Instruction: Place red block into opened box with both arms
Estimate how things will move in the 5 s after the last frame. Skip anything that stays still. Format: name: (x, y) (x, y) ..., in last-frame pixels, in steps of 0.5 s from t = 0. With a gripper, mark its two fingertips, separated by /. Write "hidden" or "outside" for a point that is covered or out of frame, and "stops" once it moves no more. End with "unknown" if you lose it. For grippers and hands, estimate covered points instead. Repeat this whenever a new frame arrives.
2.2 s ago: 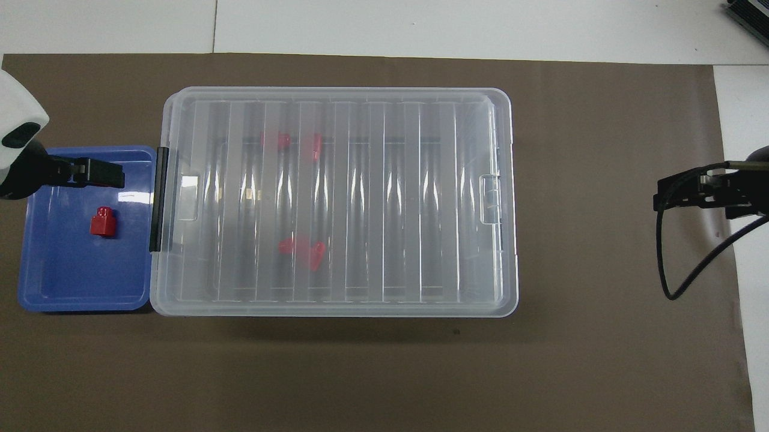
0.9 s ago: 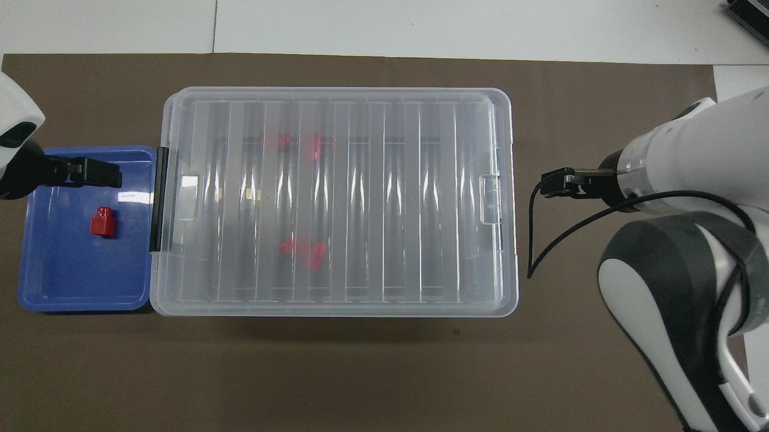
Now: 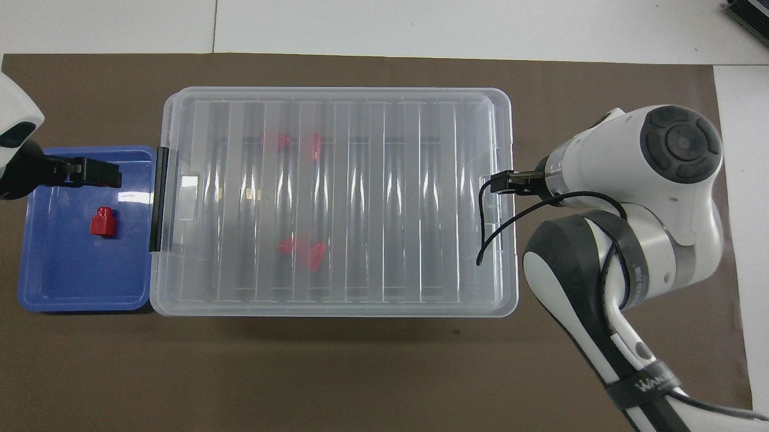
clear ribbed plastic lid: (336, 202) (336, 202) (353, 201) (382, 200) (421, 200) (449, 201) (465, 202) stops
robot's left gripper: (113, 178)/(50, 178) (113, 178)/(50, 178) (113, 178)/(49, 178) (113, 178)/(49, 178) (112, 178)/(49, 178) (112, 178)/(48, 178) (55, 176)/outside (80, 181)/(28, 182) (109, 206)/(64, 212) (118, 211)/(74, 217) (123, 220)/(80, 223)
robot's right gripper: (555, 190)/(504, 188) (549, 189)/(500, 187) (560, 186)/(511, 184) (593, 180)/(544, 179) (628, 180)/(579, 180) (662, 182)/(613, 186) (673, 182)/(625, 188) (673, 183)/(625, 189) (692, 187)/(640, 194) (723, 202)/(663, 202) (742, 197)/(675, 195)

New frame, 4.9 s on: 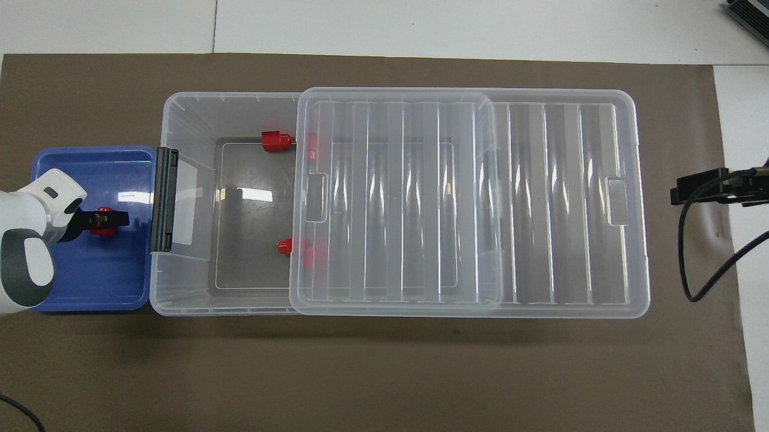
red block: (103, 222) (106, 222) (79, 210) (86, 184) (178, 171) (229, 178) (243, 189) (252, 193) stops
robot's left gripper: (122, 218)/(79, 222) (119, 222)/(93, 224) (83, 210)/(66, 211) (85, 178)/(64, 184) (185, 156)/(166, 165) (248, 174)/(232, 182) (247, 185)/(231, 190) (259, 189)/(243, 191) (257, 193)/(242, 195) (265, 192)/(234, 195) (266, 192)/(224, 197)
robot's right gripper: (744, 197)/(677, 196) (723, 204)/(657, 200) (727, 206)/(660, 201) stops

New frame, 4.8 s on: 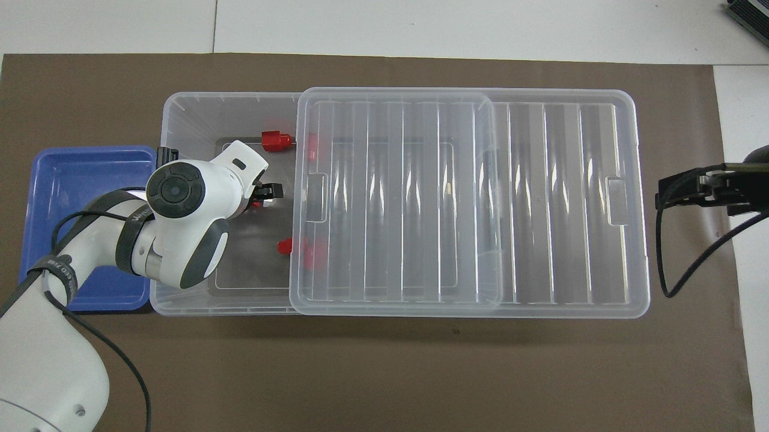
clear ribbed plastic lid: (469, 203) (469, 203) (469, 203) (469, 203) (467, 203) (459, 202) (443, 202) (408, 202) (373, 202) (350, 202) (335, 202)
robot's left gripper: (269, 191)/(227, 196) (255, 195)/(209, 201) (232, 198)/(179, 207) (142, 183)/(75, 202) (66, 185)/outside (80, 220)/(10, 243) (81, 212)/(10, 223) (77, 202)/(7, 213) (79, 203)/(9, 213) (78, 203)/(7, 214) (73, 204)/(2, 215)
robot's right gripper: (729, 206)/(662, 201) (719, 199)/(668, 194) (693, 181)/(690, 181) (678, 175)/(677, 175) (661, 166)/(660, 166) (647, 164)/(646, 164) (620, 164)/(620, 164) (584, 166)/(584, 166) (551, 175)/(551, 175) (529, 183)/(529, 183) (517, 188)/(516, 188)

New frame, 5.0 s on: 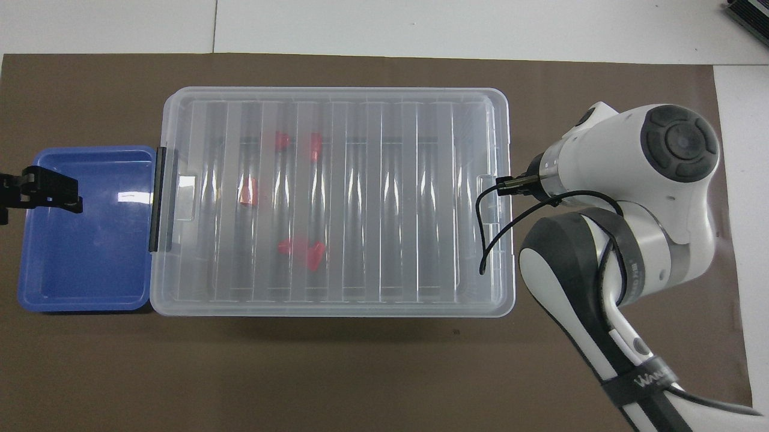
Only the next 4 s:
robot's right gripper: (517, 188)/(516, 188) (516, 188)/(516, 188) (545, 186)/(544, 186) (616, 193)/(602, 192) (695, 199)/(640, 189) (747, 195)/(682, 184) (749, 206)/(682, 199) stops

